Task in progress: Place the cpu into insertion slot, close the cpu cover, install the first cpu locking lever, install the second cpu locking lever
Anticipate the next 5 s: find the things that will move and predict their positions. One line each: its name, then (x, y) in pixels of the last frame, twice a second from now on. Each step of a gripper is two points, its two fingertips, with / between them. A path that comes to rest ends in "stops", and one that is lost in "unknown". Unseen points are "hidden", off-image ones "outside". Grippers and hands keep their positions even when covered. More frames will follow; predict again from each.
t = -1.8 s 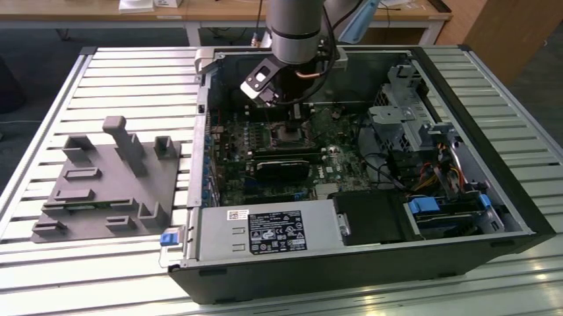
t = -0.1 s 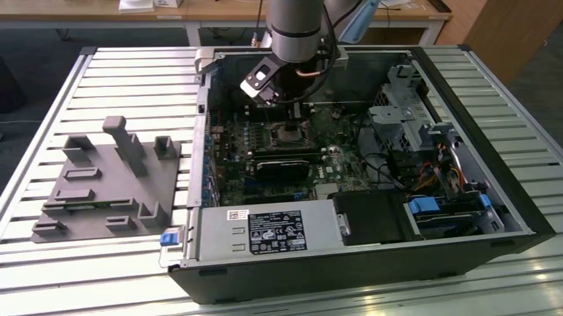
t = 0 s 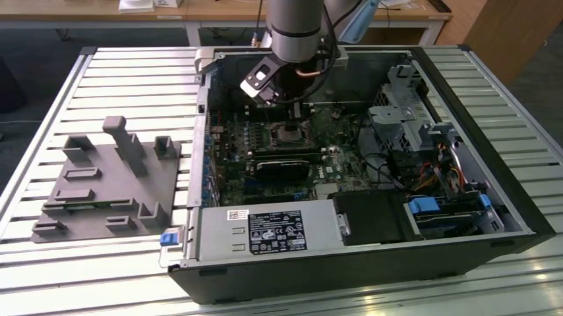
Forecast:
gripper: (290, 134)/(290, 134) (290, 133)/(290, 133) (291, 130)/(291, 130) (291, 126)/(291, 126) (292, 121)/(292, 121) (292, 115)/(292, 115) (293, 115)/(293, 115) (293, 118)/(293, 118) (296, 118)/(296, 118) stops

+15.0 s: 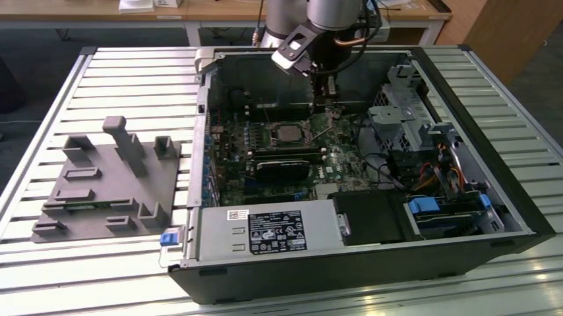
gripper: (317, 118)/(317, 117) (318, 118)/(318, 117) (318, 118)/(318, 117) (319, 117)/(319, 117) (321, 117)/(320, 117) (324, 118)/(324, 117) (327, 117)/(327, 117) (331, 117)/(331, 117) (333, 117)/(333, 117) stops

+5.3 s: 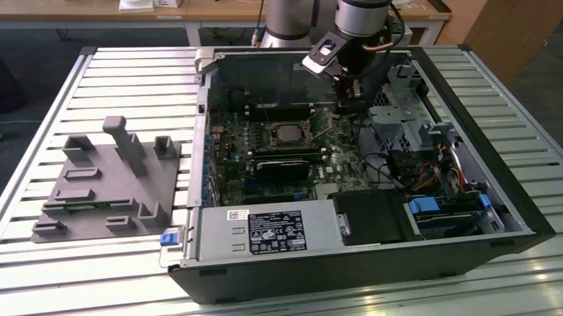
metal CPU socket cover: (320, 124) (319, 123) (318, 123) (317, 122) (316, 122) (313, 121) (311, 120) (307, 120) (304, 122) (299, 126) (295, 129)
gripper: (337, 118)/(337, 118) (338, 119)/(338, 119) (337, 122)/(336, 121) (333, 122)/(333, 122) (328, 122)/(328, 122) (325, 122)/(325, 122) (321, 123)/(321, 122) (316, 123)/(316, 123) (312, 123)/(312, 123) stops

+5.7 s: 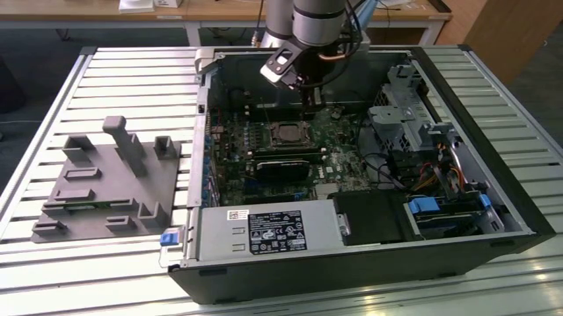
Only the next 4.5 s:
gripper: (306, 124)/(306, 124) (305, 126)/(305, 126) (302, 126)/(302, 126) (297, 127)/(297, 127) (294, 127)/(294, 127) (292, 127)/(292, 127) stops

